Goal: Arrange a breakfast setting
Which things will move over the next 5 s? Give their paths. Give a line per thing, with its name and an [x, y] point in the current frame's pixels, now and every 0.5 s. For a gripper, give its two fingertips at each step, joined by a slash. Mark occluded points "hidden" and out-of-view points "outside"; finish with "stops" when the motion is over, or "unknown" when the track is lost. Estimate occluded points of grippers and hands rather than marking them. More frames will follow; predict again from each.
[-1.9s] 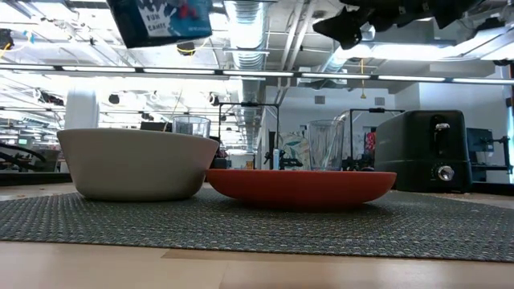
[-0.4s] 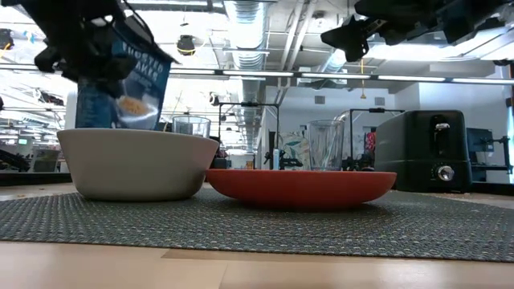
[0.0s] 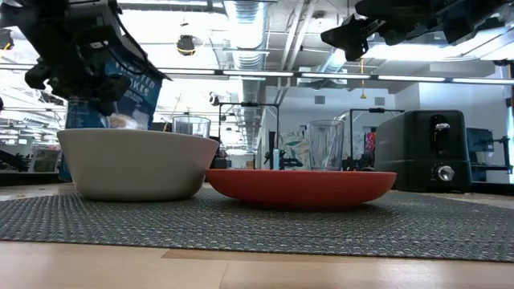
robot's left gripper: [95, 109]/[109, 112] [93, 112]/[113, 117] [91, 111]/[117, 116] [81, 112]/[107, 113] [75, 112]/[94, 102] [74, 101]/[84, 72] [127, 48]/outside [180, 18]/outside [236, 15]/outside [243, 28]/outside [231, 7]/outside
robot's right gripper: [357, 10]/[322, 39] [355, 4]/[321, 36] outside/[320, 33] outside/[320, 32] outside/[320, 32] outside/[320, 33] outside/[321, 36] outside/[331, 25] outside/[379, 22] outside outside

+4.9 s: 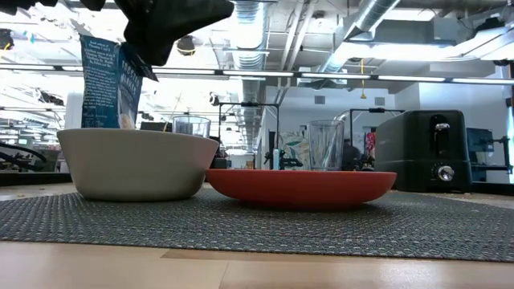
robot's left gripper: [232, 5]/outside [230, 22]/outside [245, 50]/outside [269, 72]/[274, 42] [269, 68]/[275, 42] [267, 73]/[274, 49] stops
robot's right gripper: outside [407, 8]/[409, 46] [382, 52]/[394, 64] [387, 81]/[404, 83] [395, 109]/[408, 108] [394, 121]/[403, 120] [391, 112]/[401, 111] [391, 122]/[400, 121] [396, 121]/[406, 119] [398, 124]/[407, 123] [401, 124]/[405, 123]

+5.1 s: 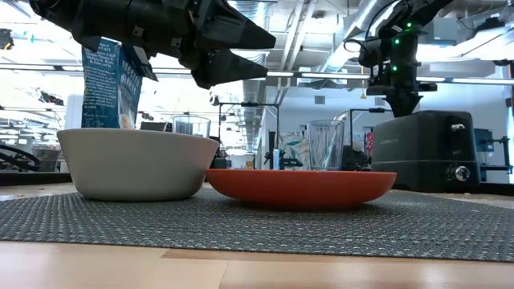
bagel half: hidden hidden hidden [370, 55] [340, 75] [310, 94] [292, 135] [292, 165] [285, 171] hidden hidden
red-orange plate: [300, 187] [300, 187] [300, 187] [300, 187] [300, 187] [300, 187] [300, 187] [300, 187] [298, 187] [306, 188] [315, 188]
robot's left gripper: [268, 72]/[275, 47] [268, 72]/[275, 48] [268, 72]/[275, 48] [267, 72]/[275, 47] [259, 38]/[264, 7] [233, 25]/outside [232, 28]/outside [233, 28]/outside [233, 26]/outside stops
robot's right gripper: [401, 124]/[404, 123] [395, 106]/[398, 105] [387, 81]/[390, 81] [375, 41]/[378, 44] [352, 40]/[353, 44] [321, 79]/[322, 84] [302, 114]/[301, 121] [306, 151]/[306, 157] [306, 171]/[307, 175] [310, 183]/[313, 191] [332, 114]/[330, 135]

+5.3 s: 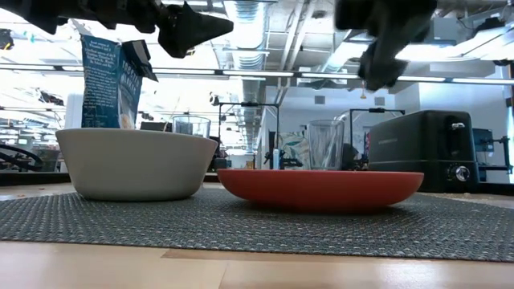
robot's left gripper: [234, 26]/outside [233, 28]/outside [234, 25]/outside [236, 13]/outside stops
robot's right gripper: [382, 63]/[373, 91] outside/[502, 38] outside outside outside outside outside outside outside outside [469, 50]/[451, 66]

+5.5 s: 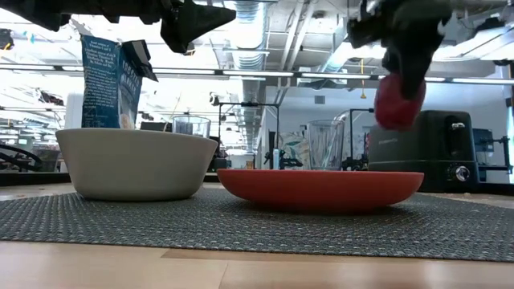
red apple: [399, 101] [401, 125] [403, 149] [403, 155] [402, 157] [401, 160] [398, 163] [396, 166] stops
robot's right gripper: [412, 99]/[405, 104] [411, 131]/[407, 131] [412, 148]/[409, 146] [411, 157]/[409, 154] [408, 157]/[407, 155] [409, 156]/[410, 155] [414, 175]/[412, 169] [404, 170]/[403, 166] [419, 168]/[415, 162] [423, 135]/[419, 137] [379, 88]/[385, 100]

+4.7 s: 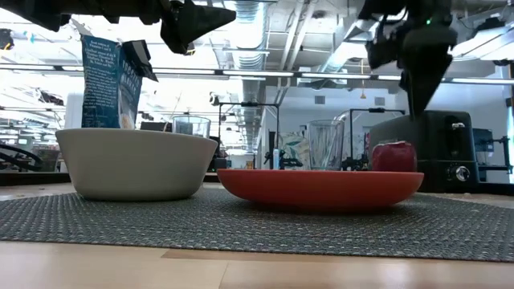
clear drinking glass: [326, 152] [326, 152] [326, 152] [326, 152] [326, 152] [326, 152] [333, 153] [341, 154] [334, 153] stops
metal spoon: [330, 148] [330, 148] [330, 148] [330, 148] [330, 148] [330, 147] [334, 144] [338, 135] [328, 90] [301, 57] [286, 47]
robot's left gripper: [236, 14]/outside [236, 22]/outside [237, 44]/[239, 16] [246, 38]/[255, 19] [247, 47]/[256, 31] [247, 48]/[256, 31] [247, 48]/[256, 31] [247, 48]/[256, 31] [243, 48]/[258, 33] [244, 44]/[263, 33] [272, 62]/[297, 69]
robot's right gripper: [418, 114]/[416, 121] [364, 88]/[372, 98] [346, 102]/[358, 111] [343, 105]/[356, 115] [329, 113]/[340, 123] [333, 113]/[340, 119] [335, 115]/[336, 115] [333, 105]/[334, 105] [331, 50]/[332, 52] [319, 12]/[319, 14] outside/[302, 3]

